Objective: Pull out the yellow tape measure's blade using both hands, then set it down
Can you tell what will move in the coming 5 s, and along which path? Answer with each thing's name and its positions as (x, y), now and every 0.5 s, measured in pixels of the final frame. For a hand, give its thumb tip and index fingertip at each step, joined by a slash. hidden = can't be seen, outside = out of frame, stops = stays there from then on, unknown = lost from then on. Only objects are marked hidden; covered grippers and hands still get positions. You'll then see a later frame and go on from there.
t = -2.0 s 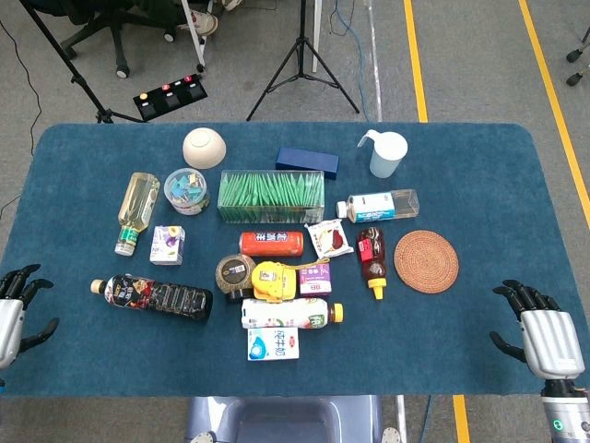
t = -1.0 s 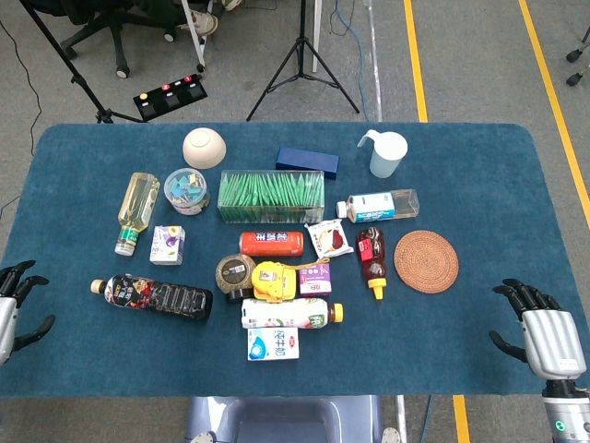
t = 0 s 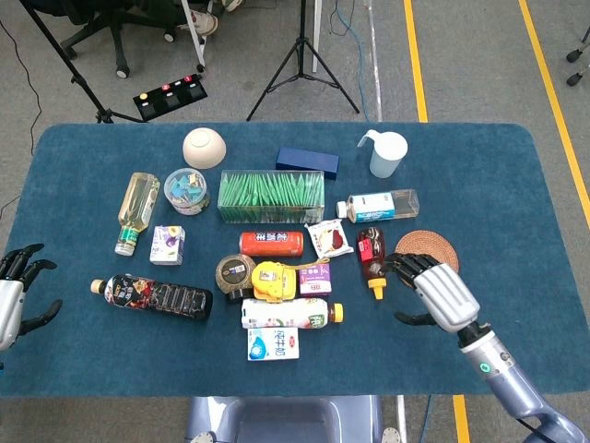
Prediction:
left robot hand: (61, 301)/(56, 267) (71, 300)/(68, 265) (72, 295)/(70, 260) (70, 297)/(67, 262) (65, 301)/(61, 267) (60, 304)/(56, 270) (55, 306)/(51, 272) (52, 302)/(48, 268) (50, 290)/(45, 254) stops
right robot hand: (395, 315)/(381, 269) (351, 295)/(329, 250) (326, 293)/(298, 245) (303, 293)/(271, 246) (290, 295)/(256, 247) (281, 297)/(246, 250) (270, 298)/(234, 251) (270, 298)/(235, 252) (277, 300)/(242, 258) (278, 298)/(242, 258) (280, 295)/(245, 258)

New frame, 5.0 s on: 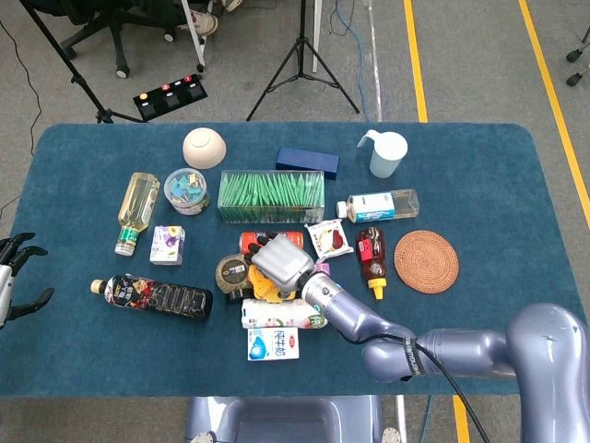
yellow tape measure: (265, 280) (270, 280) (271, 280) (271, 280) (272, 280) (282, 281) (305, 265) (320, 256) (322, 252) (316, 248) (306, 246)
left robot hand: (53, 289)/(48, 253) (57, 288)/(54, 251) (59, 289)/(56, 252) (61, 289)/(57, 253) (63, 291)/(59, 255) (85, 286)/(87, 249) (139, 281)/(145, 245) (176, 276)/(185, 239) (203, 273)/(210, 235) (217, 265)/(222, 222) (243, 263)/(236, 214)
right robot hand: (280, 295)/(245, 258) (287, 294)/(257, 253) (289, 294)/(260, 254) (288, 294)/(259, 255) (284, 293)/(254, 258) (295, 292)/(270, 256) (312, 283)/(302, 242) (324, 275)/(320, 231) (327, 271)/(324, 227) (320, 268)/(318, 224) (309, 265)/(308, 223)

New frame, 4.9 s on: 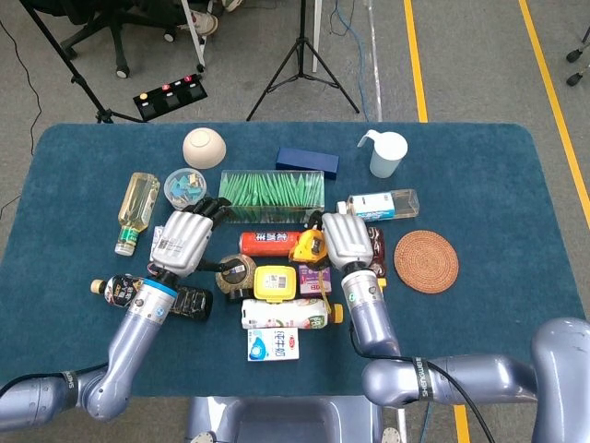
yellow tape measure: (308, 246) (299, 243) (294, 244) (292, 245) (291, 246) (289, 246) (289, 246) (289, 247) (289, 247) (293, 247) (295, 247)
left robot hand: (240, 262)/(233, 213) (254, 265)/(249, 219) (262, 265)/(258, 221) (267, 265)/(262, 222) (274, 263)/(268, 223) (279, 264)/(272, 224) (280, 264)/(274, 224) (280, 263)/(274, 223) (277, 262)/(270, 221) (270, 250)/(265, 229) (265, 248)/(266, 238)
right robot hand: (311, 266)/(309, 223) (301, 263)/(304, 220) (296, 264)/(300, 221) (294, 264)/(298, 221) (292, 265)/(296, 223) (290, 267)/(293, 223) (289, 267)/(292, 223) (289, 268)/(292, 224) (290, 268)/(293, 224) (295, 267)/(296, 224) (297, 267)/(299, 224)

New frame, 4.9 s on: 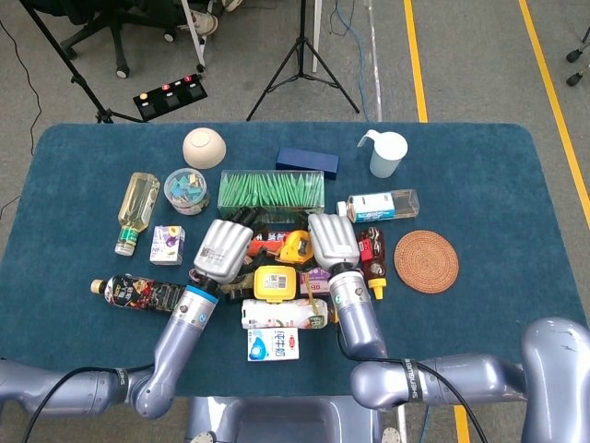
yellow tape measure: (295, 247) (297, 247) (298, 247) (302, 247) (306, 249) (311, 252) (318, 253) (327, 255) (340, 255) (344, 256) (338, 255)
left robot hand: (265, 248)/(265, 236) (265, 248)/(266, 244) (265, 248)/(266, 246) (258, 249)/(258, 246) (246, 248)/(247, 246) (224, 244)/(225, 241) (193, 237)/(194, 233) (163, 238)/(163, 234) (144, 239)/(144, 234) (136, 238)/(136, 233) (167, 238)/(167, 234)
right robot hand: (297, 267)/(299, 224) (299, 267)/(301, 224) (300, 267)/(301, 224) (304, 267)/(305, 225) (308, 268)/(308, 226) (313, 271)/(312, 229) (321, 273)/(319, 230) (331, 275)/(328, 231) (345, 276)/(340, 232) (349, 277)/(345, 233) (343, 275)/(339, 232)

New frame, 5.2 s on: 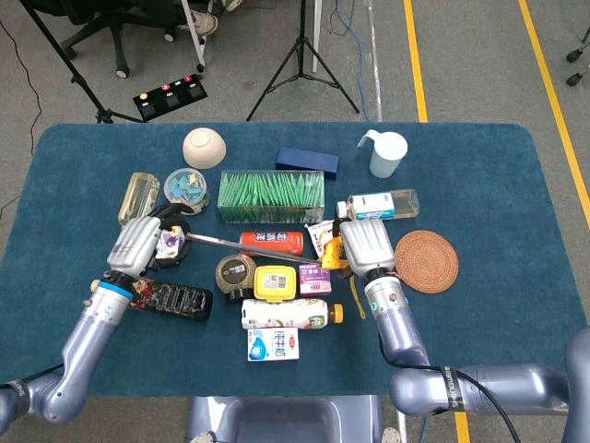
yellow tape measure: (335, 255) (322, 252) (318, 251) (322, 253) (331, 259) (333, 265) (333, 267) hidden (345, 281) stops
left robot hand: (188, 239)/(188, 234) (240, 248)/(240, 242) (265, 264)/(269, 226) (241, 267)/(246, 204) (172, 266)/(171, 198) (132, 273)/(124, 207) (120, 276)/(110, 209) (121, 277)/(111, 210) (109, 272)/(102, 232) (84, 268)/(74, 250) (72, 277)/(61, 268)
right robot hand: (339, 274)/(336, 232) (327, 271)/(324, 229) (323, 270)/(320, 228) (326, 272)/(322, 230) (335, 278)/(329, 236) (336, 282)/(328, 242) (336, 282)/(326, 243) (339, 281)/(327, 239) (352, 270)/(342, 237) (385, 253)/(386, 236) (433, 257)/(440, 250)

